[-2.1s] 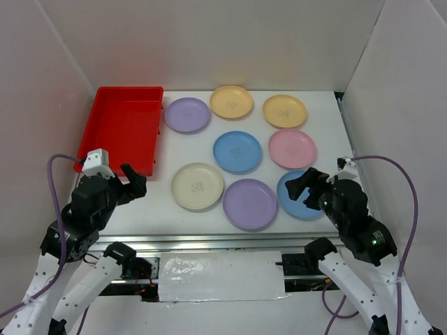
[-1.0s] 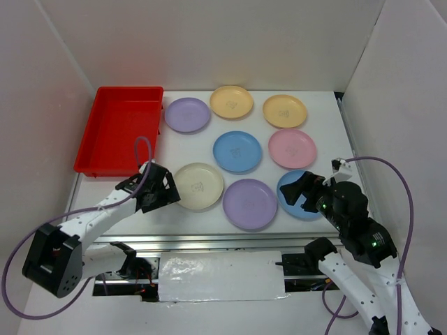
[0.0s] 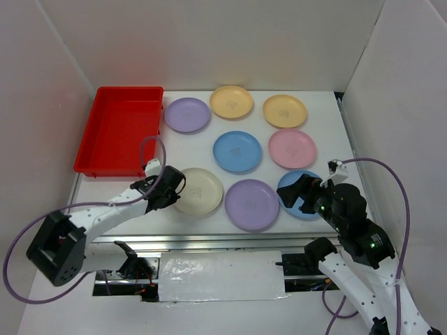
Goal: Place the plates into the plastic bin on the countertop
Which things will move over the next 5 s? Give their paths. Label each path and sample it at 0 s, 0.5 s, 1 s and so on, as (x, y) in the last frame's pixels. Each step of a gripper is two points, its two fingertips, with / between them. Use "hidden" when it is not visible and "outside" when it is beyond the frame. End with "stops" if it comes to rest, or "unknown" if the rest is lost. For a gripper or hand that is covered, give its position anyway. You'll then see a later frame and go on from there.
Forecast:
cream plate: (197, 191) (163, 149) (132, 112) (129, 109) (129, 121) stops
purple plate: (251, 204) (251, 204) (251, 204) (251, 204) (251, 204) (251, 204) (251, 205) (199, 154) (132, 116) (129, 119) (129, 120)
robot's left gripper: (171, 198)/(171, 198) (138, 157)/(138, 157) (103, 120)/(103, 120) (112, 128)/(112, 128) (115, 126)/(128, 108) (210, 191)/(233, 192) (221, 201)/(224, 201) (177, 168)/(177, 168) (106, 133)/(106, 133) (105, 135)/(116, 117) (200, 150)/(222, 145)
robot's right gripper: (278, 189)/(299, 192) (277, 189)/(297, 192) (268, 191)/(286, 191) (269, 190)/(287, 189) (272, 188)/(290, 187) (274, 185)/(293, 187) (275, 187)/(294, 189) (274, 187)/(292, 188) (266, 186)/(284, 186) stops

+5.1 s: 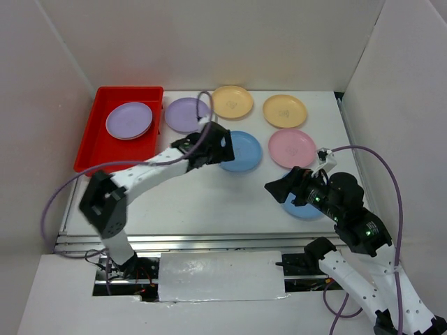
blue plate: (237, 151) (238, 148) (238, 148) (222, 142) (135, 102) (122, 109) (129, 119) stops
blue plate: (304, 195) (304, 195) (304, 195) (304, 195) (304, 195) (304, 195) (304, 195) (304, 195) (304, 195) (251, 164) (160, 114)
robot's left gripper: (208, 157)/(230, 154) (209, 163)/(230, 160) (209, 159)/(227, 154) (206, 155)/(206, 155) (114, 125)/(114, 125) (104, 121)/(104, 121) (114, 123)/(129, 106) (255, 175)/(277, 178) (272, 187)/(289, 190) (253, 193)/(253, 193) (129, 133)/(129, 133)
robot's right gripper: (266, 184)/(284, 185) (268, 185)/(286, 185) (267, 186)/(285, 186) (267, 186)/(285, 186) (264, 186)/(282, 186) (260, 187)/(278, 186) (258, 182)/(277, 182) (302, 163)/(323, 170) (302, 175)/(324, 180) (300, 177)/(321, 182) (277, 175)/(298, 178)

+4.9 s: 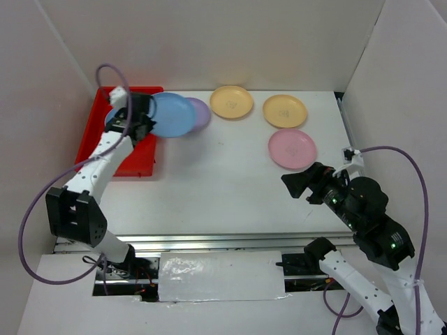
blue plate: (168, 114) (129, 112) (128, 117) stops
pink plate: (293, 149) (293, 149) (293, 149) (293, 149) (293, 149) (270, 155) (224, 168) (208, 155) (136, 115) (128, 120) (127, 116)
robot's left gripper: (148, 127)/(148, 127) (110, 127)/(110, 127) (112, 132)/(125, 114) (196, 175)/(219, 171) (200, 203)/(225, 206) (184, 197)/(209, 197) (181, 170)/(204, 167) (196, 167)/(196, 167) (109, 133)/(109, 133) (108, 137)/(112, 131) (119, 114)/(135, 96)
robot's right gripper: (283, 175)/(304, 178) (270, 179)/(292, 180) (266, 177)/(287, 177) (278, 155)/(297, 168) (301, 155)/(314, 171) (301, 160)/(301, 160) (251, 170)/(251, 170) (248, 170)/(253, 172) (248, 181)/(266, 188) stops

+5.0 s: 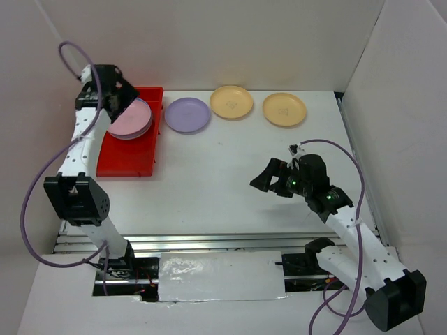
purple plate: (187, 115) (187, 115) (187, 115) (185, 117) (194, 131) (166, 103) (137, 108) (128, 114) (124, 114) stops
robot's left gripper: (119, 114)/(135, 96) (190, 120)/(210, 116) (192, 122)/(211, 123) (201, 127)/(208, 127) (210, 134)/(210, 134) (186, 94)/(186, 94) (150, 100)/(150, 100) (137, 101)/(158, 99) (142, 86)/(165, 80) (193, 158)/(214, 155) (204, 135)/(218, 124)
robot's right gripper: (251, 183)/(268, 187) (248, 186)/(265, 189) (246, 193)/(262, 193) (243, 197)/(259, 195) (242, 197)/(259, 193) (244, 200)/(260, 195) (243, 202)/(259, 196) (237, 204)/(254, 199) (235, 202)/(252, 197) (259, 179)/(277, 188) (253, 188)/(267, 195)

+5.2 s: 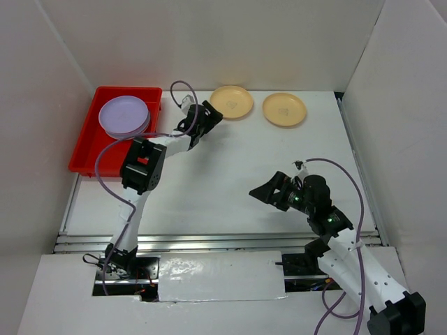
yellow plate: (231, 102) (231, 101) (224, 98) (178, 83) (125, 96) (121, 111) stops
yellow plate: (284, 110) (284, 110) (284, 110) (284, 110) (284, 110) (284, 110) (284, 110) (284, 110) (284, 110) (274, 118) (220, 158)
robot's left gripper: (207, 126)/(220, 115) (210, 117)/(217, 107) (211, 115)/(211, 115) (163, 97)/(163, 97) (91, 113)/(91, 113) (90, 126)/(104, 110) (92, 118)/(113, 102) (141, 181)/(162, 175) (149, 179)/(170, 176) (150, 179)/(170, 177) (155, 179)/(175, 177)
robot's right gripper: (251, 192)/(263, 197) (252, 198)/(261, 201) (256, 202)/(265, 203) (257, 202)/(268, 204) (262, 198)/(274, 201) (262, 196)/(275, 200) (253, 173)/(268, 185) (284, 120)/(292, 139) (293, 113)/(300, 129) (294, 125)/(294, 125) (235, 155)/(235, 155)

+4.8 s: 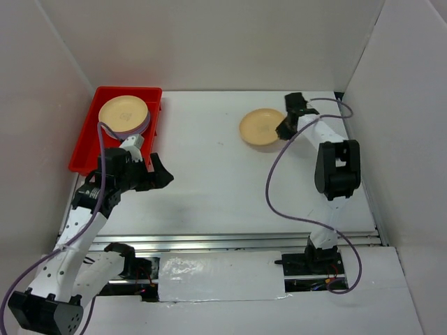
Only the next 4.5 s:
yellow plate: (263, 126) (188, 177) (170, 166) (135, 133) (120, 105) (123, 112) stops
robot's left gripper: (152, 179)/(173, 177) (152, 179)/(173, 177) (151, 171)/(151, 171) (116, 142)/(116, 142) (103, 116)/(103, 116) (98, 121)/(107, 101) (117, 153)/(141, 143) (98, 191)/(125, 182) (94, 202)/(120, 192) (96, 203)/(122, 193)
robot's right gripper: (280, 137)/(280, 137) (213, 176)/(213, 176) (201, 178)/(223, 180) (232, 194)/(252, 198) (230, 204)/(248, 204) (227, 206)/(246, 203) (251, 180)/(276, 180) (298, 175)/(325, 177) (312, 182)/(338, 185) (313, 184)/(339, 187)

